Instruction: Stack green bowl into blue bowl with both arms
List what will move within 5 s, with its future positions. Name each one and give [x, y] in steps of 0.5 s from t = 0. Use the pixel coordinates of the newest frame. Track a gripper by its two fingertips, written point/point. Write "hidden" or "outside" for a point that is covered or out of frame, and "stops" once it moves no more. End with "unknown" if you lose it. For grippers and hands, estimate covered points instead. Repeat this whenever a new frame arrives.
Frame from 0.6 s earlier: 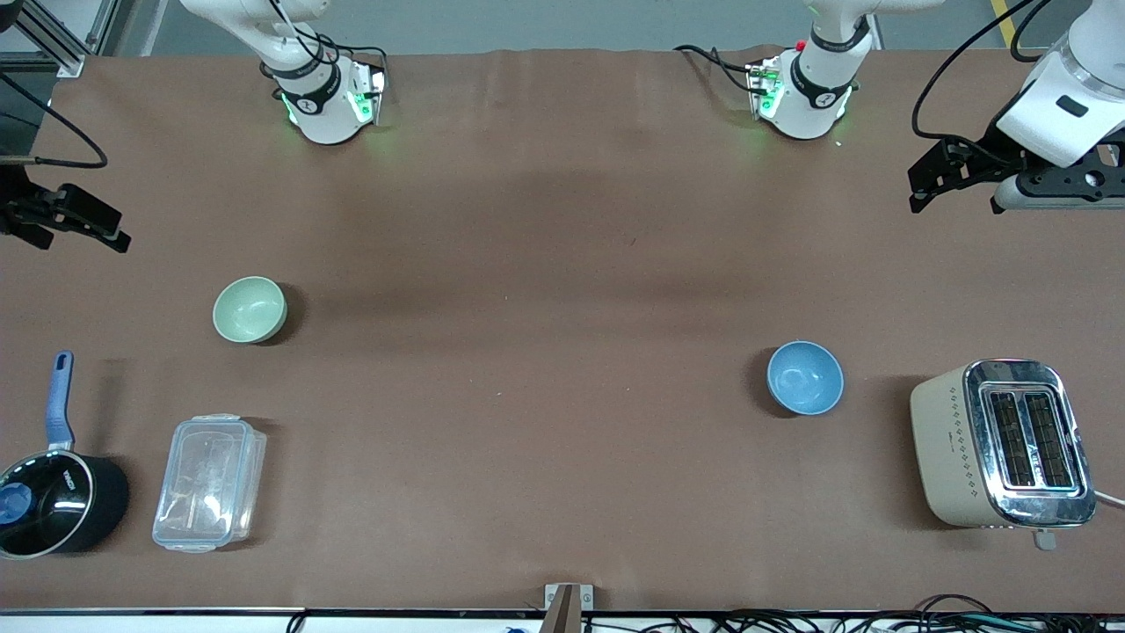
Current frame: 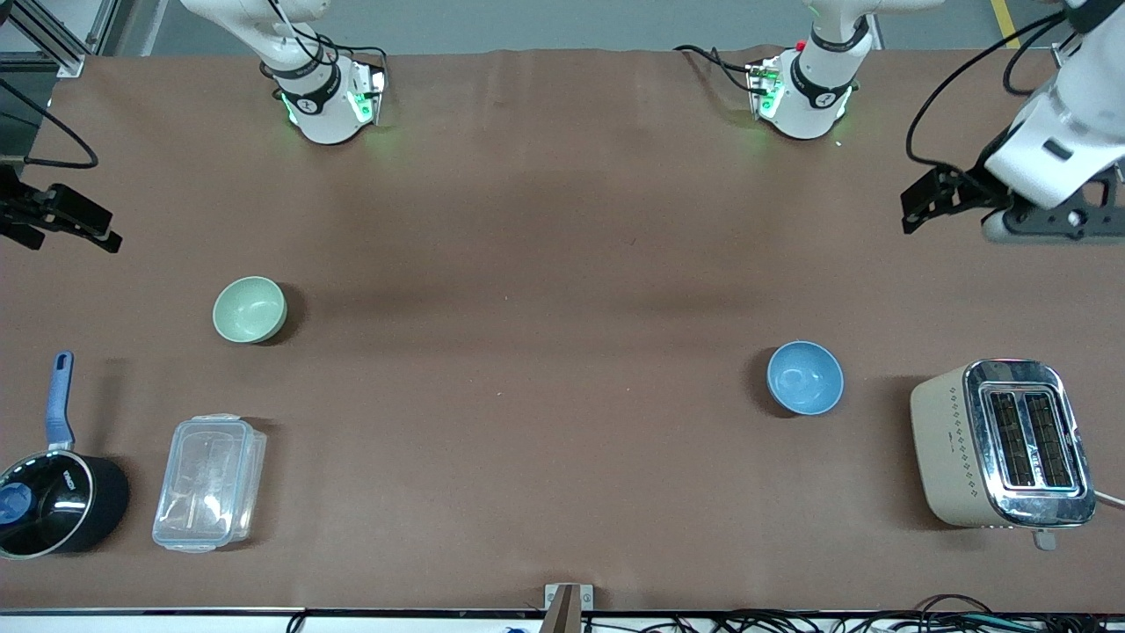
green bowl: [250, 309] [250, 309] [250, 309] [250, 309] [250, 309] [250, 309] [250, 311] [253, 314] [258, 313] [288, 296] [358, 280]
blue bowl: [805, 378] [805, 378] [805, 378] [805, 378] [798, 377] [755, 366] [662, 337] [602, 317] [552, 301] stops
robot's left gripper: [907, 228]/[980, 229] [860, 323]/[922, 324] [837, 369]/[889, 369] [820, 378]/[855, 377] [828, 378]/[834, 378] [789, 368]/[792, 368] [684, 329]/[687, 329] [606, 305]/[609, 305] [578, 298]/[580, 297] [581, 335]/[613, 330] [735, 373]/[792, 359]
robot's right gripper: [45, 243]/[116, 246] [41, 243]/[112, 246] [40, 243]/[112, 246] [55, 247]/[123, 250] [132, 290]/[177, 294] [183, 330]/[218, 334] [207, 328]/[234, 328] [236, 325]/[244, 323] [245, 321]/[247, 321] [268, 301]/[270, 300] [337, 284]/[340, 283]

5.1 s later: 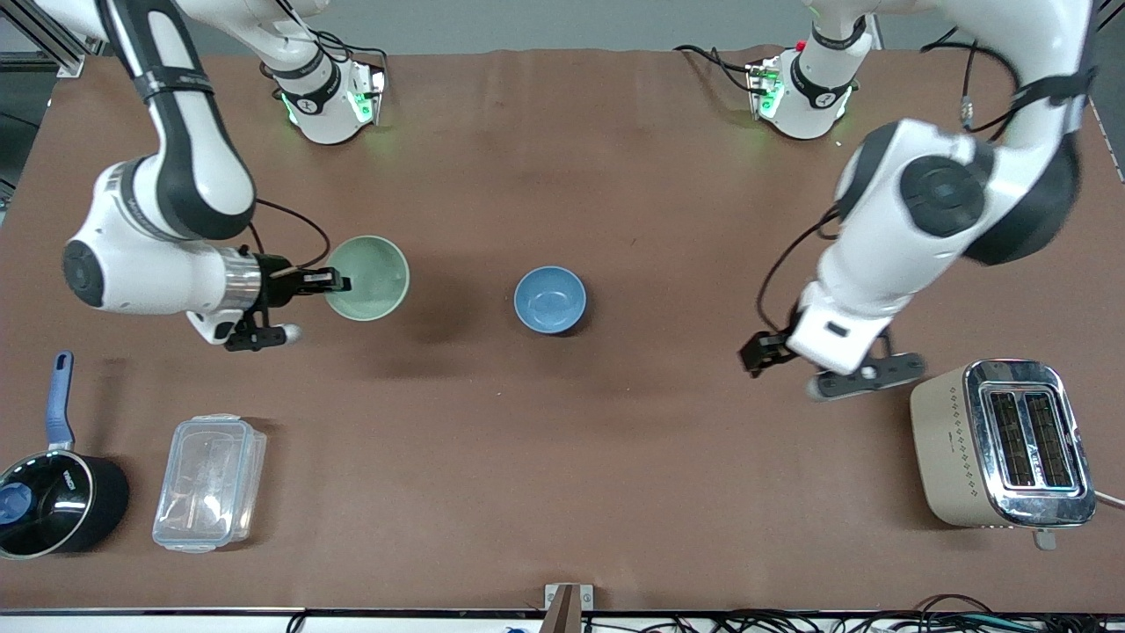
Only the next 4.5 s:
green bowl: [367, 278] [430, 283] [492, 289] [536, 294] [549, 299] stops
robot's left gripper: [756, 371]/[815, 358] [859, 308]/[930, 304] [917, 228]/[990, 231] [930, 213]/[1003, 214] [930, 214]/[1004, 215] [935, 215]/[1008, 215] stops
robot's right gripper: [345, 284]/[348, 283] [432, 280]/[435, 280] [473, 290]/[476, 290] [512, 295]/[515, 295] [522, 298]/[526, 299] [516, 298]/[535, 300] [460, 281]/[504, 288] [315, 278]/[368, 284] [179, 286]/[237, 287] [68, 290]/[134, 289]

